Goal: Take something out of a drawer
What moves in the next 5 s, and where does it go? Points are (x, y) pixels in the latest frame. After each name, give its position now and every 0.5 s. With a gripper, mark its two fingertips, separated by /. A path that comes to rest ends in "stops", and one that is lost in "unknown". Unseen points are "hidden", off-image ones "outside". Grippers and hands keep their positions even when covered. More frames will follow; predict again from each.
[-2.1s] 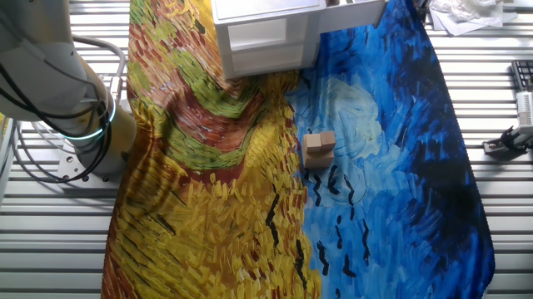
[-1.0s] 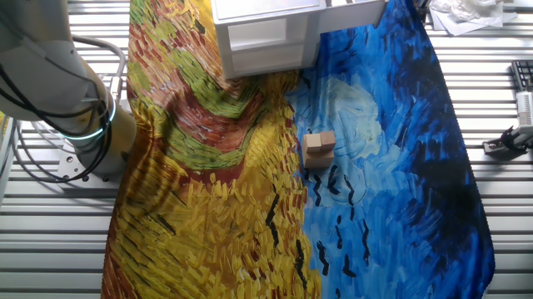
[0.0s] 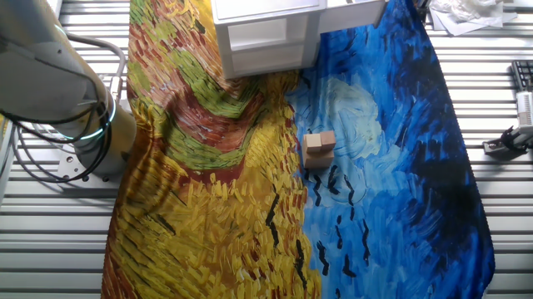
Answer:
small wooden block: hidden hidden hidden hidden hidden hidden (333, 3) (332, 23) (324, 43) (314, 63) (304, 83)
robot gripper: outside outside outside outside outside outside (339, 7)/(333, 1) (338, 25)/(332, 18) (330, 47)/(324, 39) (319, 67)/(314, 59) (309, 88)/(304, 79)

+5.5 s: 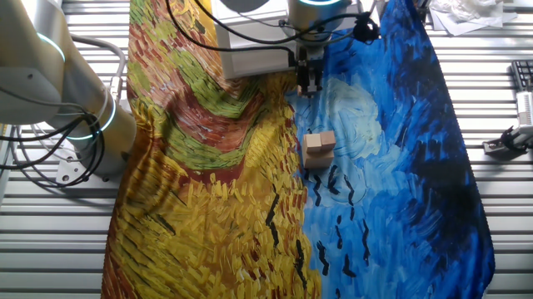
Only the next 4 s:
small wooden block: (302, 90) (301, 90) (301, 91) (301, 91) (307, 102) stops

